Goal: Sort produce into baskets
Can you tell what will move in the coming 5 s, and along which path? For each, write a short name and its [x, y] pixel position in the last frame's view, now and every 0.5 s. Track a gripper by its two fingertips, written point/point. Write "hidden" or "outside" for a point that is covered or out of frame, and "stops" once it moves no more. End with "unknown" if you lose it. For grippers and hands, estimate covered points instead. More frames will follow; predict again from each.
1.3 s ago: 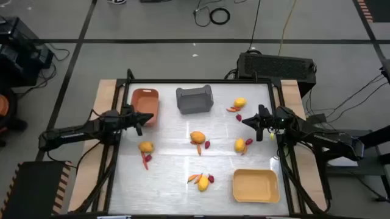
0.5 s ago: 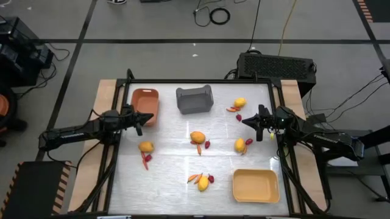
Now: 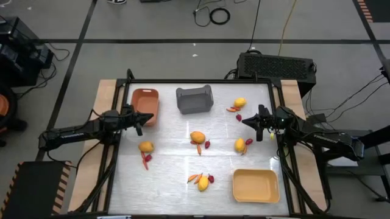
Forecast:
robot's left gripper: [154, 116]/[154, 116] [154, 115]/[154, 116] [154, 116]/[154, 116] [154, 115]/[154, 115] [154, 115]/[154, 115] [154, 120]/[154, 120] [154, 114]/[154, 114] [175, 120]/[174, 124] [200, 124]/[198, 139] [203, 131]/[201, 146] [203, 131]/[200, 145]
robot's right gripper: [242, 121]/[242, 121] [242, 121]/[242, 121] [242, 121]/[242, 121] [242, 121]/[242, 121] [241, 119]/[241, 119] [242, 116]/[242, 116] [235, 118]/[235, 118] [221, 132]/[221, 132] [221, 145]/[221, 145] stops

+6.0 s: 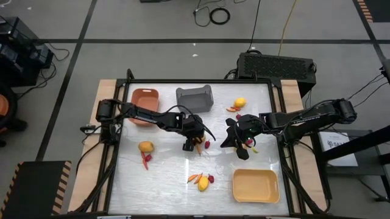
orange mango: [198, 137] [182, 114] [152, 100] [147, 97] [143, 95] [142, 98] [142, 102] hidden [142, 103] stops
robot's left gripper: [200, 132]/[198, 141] [180, 109]/[182, 118] [148, 100]/[154, 105] [139, 98]/[147, 101] [137, 97]/[146, 100] [136, 96]/[146, 100] [137, 96]/[147, 100] [152, 111]/[159, 119] [168, 131]/[170, 142] [181, 162]/[184, 172] [201, 174]/[208, 181]
robot's right gripper: [220, 147]/[220, 147] [220, 145]/[220, 145] [218, 144]/[218, 144] [218, 144]/[218, 144] [218, 144]/[218, 144] [218, 144]/[218, 144] [218, 144]/[218, 144] [218, 144]/[218, 144] [219, 149]/[219, 149] [221, 156]/[221, 156] [230, 168]/[230, 168]

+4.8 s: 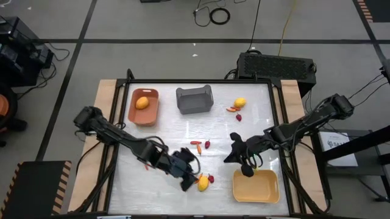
yellow lemon: [203, 183] hidden hidden hidden hidden hidden [205, 181] [205, 181] [205, 180] [200, 167] [176, 132]
robot's left gripper: [195, 171]/[200, 180] [202, 177]/[209, 182] [202, 176]/[209, 183] [203, 176]/[209, 184] [201, 174]/[210, 185] [199, 174]/[208, 185] [201, 178]/[209, 190] [201, 177]/[208, 189] [202, 179]/[206, 186] [198, 164]/[203, 171] [170, 126]/[176, 132]
robot's right gripper: [225, 163]/[225, 163] [235, 170]/[235, 170] [235, 170]/[235, 170] [235, 170]/[235, 170] [235, 169]/[235, 169] [235, 169]/[235, 169] [235, 169]/[235, 169] [235, 169]/[235, 169] [235, 169]/[235, 169] [235, 169]/[235, 169] [229, 169]/[229, 169]

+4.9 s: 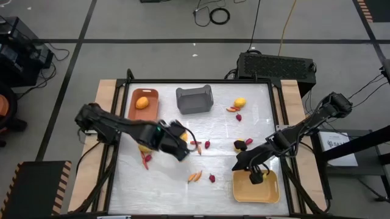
yellow lemon: [182, 137] [154, 114] [142, 105] [141, 107] [140, 110] [141, 112] stops
yellow-orange mango: [146, 147] [146, 147] [146, 147] [146, 147] [146, 147] [146, 147] [146, 147] [146, 147] [146, 147] [147, 144] [149, 126]
robot's left gripper: [177, 133]/[183, 140] [141, 108]/[147, 113] [137, 109]/[143, 113] [137, 109]/[145, 113] [148, 113]/[153, 120] [149, 136]/[147, 146] [146, 135]/[146, 149] [148, 138]/[147, 151] [148, 138]/[147, 151] [147, 140]/[147, 150] [156, 120]/[159, 130]
robot's right gripper: [232, 170]/[232, 170] [216, 144]/[216, 144] [212, 120]/[212, 120] [213, 124]/[213, 124] [213, 123]/[213, 123] [213, 120]/[213, 120] stops

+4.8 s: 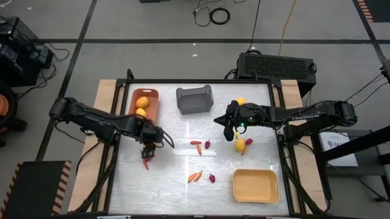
yellow-orange mango: [148, 141] [149, 103] [150, 99] [151, 100] [152, 101] hidden hidden hidden [152, 101] stops
yellow lemon: [239, 103] [239, 103] [239, 103] [239, 103] [239, 103] [239, 103] [239, 103] [239, 103] [239, 103] [231, 101] [214, 97]
robot's left gripper: [155, 137]/[155, 147] [147, 98]/[154, 105] [142, 91]/[150, 95] [143, 91]/[153, 97] [170, 97]/[176, 103] [187, 106]/[189, 116] [186, 110]/[189, 118] [165, 102]/[172, 110] [157, 99]/[165, 107] [145, 92]/[153, 101] [133, 90]/[140, 98]
robot's right gripper: [214, 120]/[214, 120] [214, 120]/[214, 120] [213, 125]/[213, 125] [213, 126]/[213, 126] [218, 130]/[218, 130] [234, 117]/[235, 116] [239, 106]/[242, 99] [239, 106]/[237, 96] [242, 107]/[239, 97] [240, 106]/[239, 99] [233, 97]/[233, 90]

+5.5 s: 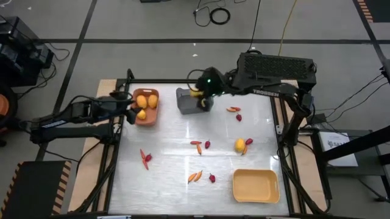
yellow lemon: [196, 92] [158, 103] [149, 106] [146, 117] [146, 120] stops
robot's left gripper: [134, 101]/[142, 107] [128, 103]/[136, 108] [130, 107]/[136, 113] [130, 108]/[136, 114] [133, 108]/[139, 115] [145, 105]/[149, 111] [151, 107]/[155, 113] [159, 107]/[164, 114] [163, 110]/[167, 117] stops
robot's right gripper: [192, 97]/[195, 90] [156, 107]/[159, 101] [144, 109]/[149, 102] [147, 111]/[153, 102] [179, 115]/[183, 105] [209, 122]/[211, 111] [230, 127]/[236, 118] [235, 133]/[245, 129] [234, 139]/[244, 137] [234, 144]/[244, 143] [233, 144]/[243, 144]

